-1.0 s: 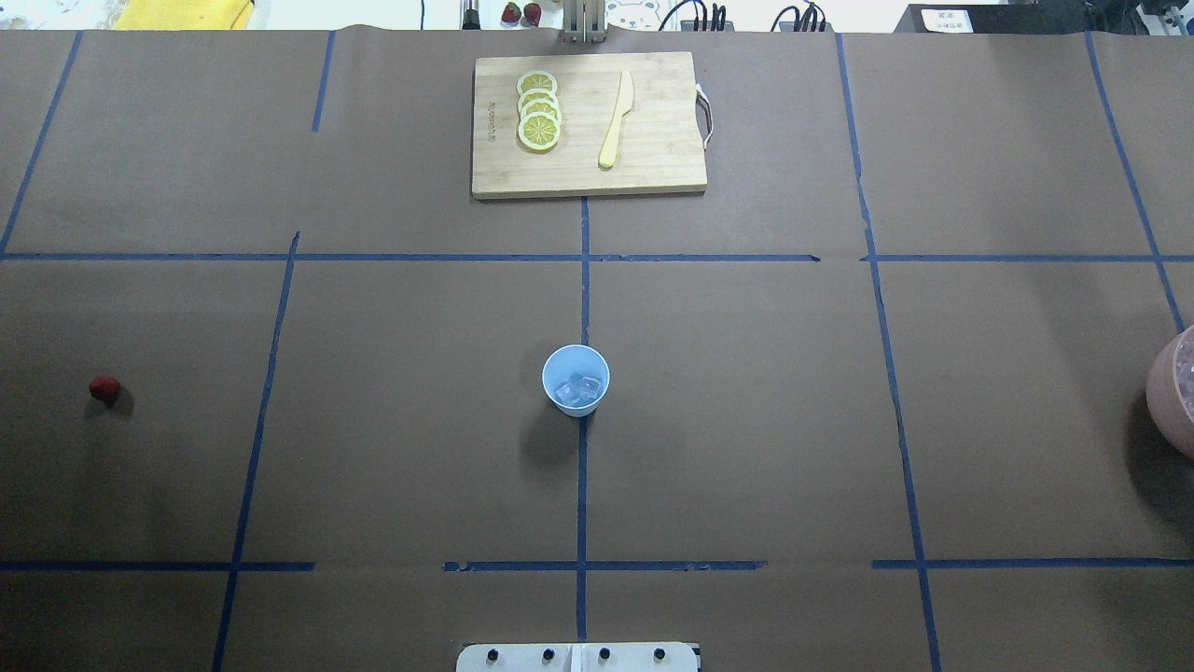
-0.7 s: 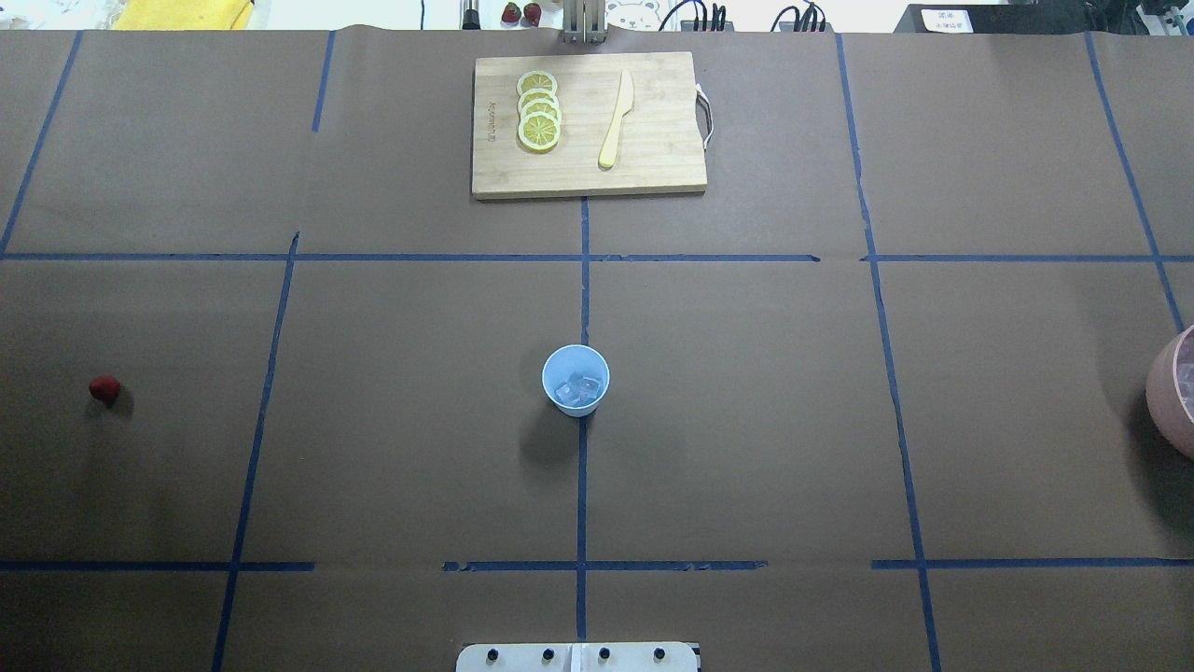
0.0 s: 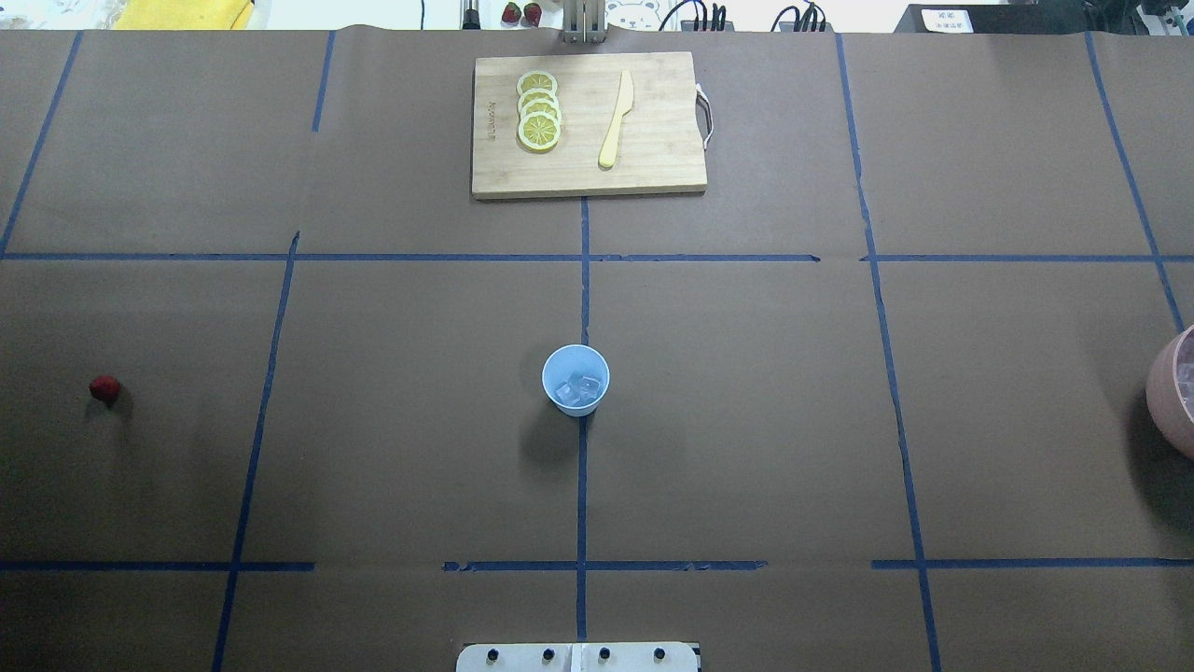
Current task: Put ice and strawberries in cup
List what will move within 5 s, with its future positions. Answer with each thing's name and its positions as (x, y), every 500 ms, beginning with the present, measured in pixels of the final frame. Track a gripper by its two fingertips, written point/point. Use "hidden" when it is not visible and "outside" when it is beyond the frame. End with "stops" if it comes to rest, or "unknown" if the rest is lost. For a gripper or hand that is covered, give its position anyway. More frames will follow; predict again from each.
red strawberry: (104, 388) (104, 388) (104, 388) hidden hidden hidden hidden hidden (285, 306) (337, 316) (436, 335)
robot's left gripper: outside (28, 299)/(96, 306) (54, 341)/(122, 348) (59, 352)/(126, 360) (65, 358)/(132, 365) (95, 364)/(125, 367) (107, 358)/(128, 361) (127, 324)/(150, 326) (208, 271)/(234, 271) (362, 287)/(389, 284) (488, 305)/(514, 298)

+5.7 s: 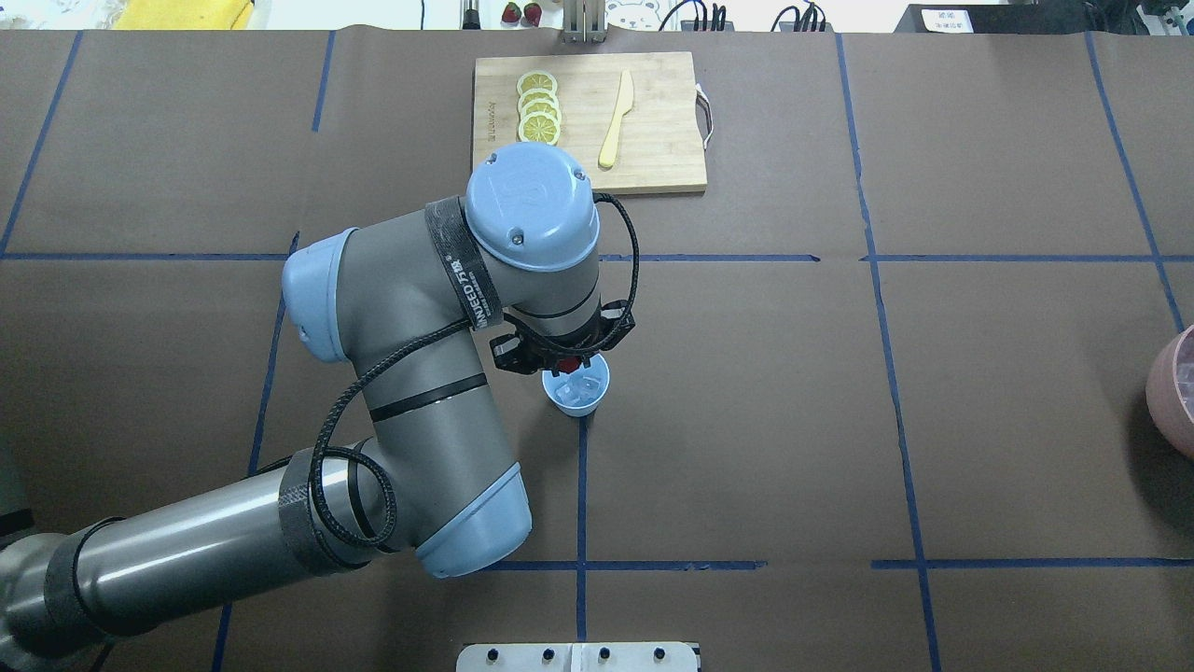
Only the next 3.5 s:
red strawberry: (567, 360) (567, 390) stops
robot's left gripper: (561, 325)/(587, 317) (540, 328)/(610, 309) (421, 297)/(502, 294) (201, 207)/(279, 227) outside outside outside outside

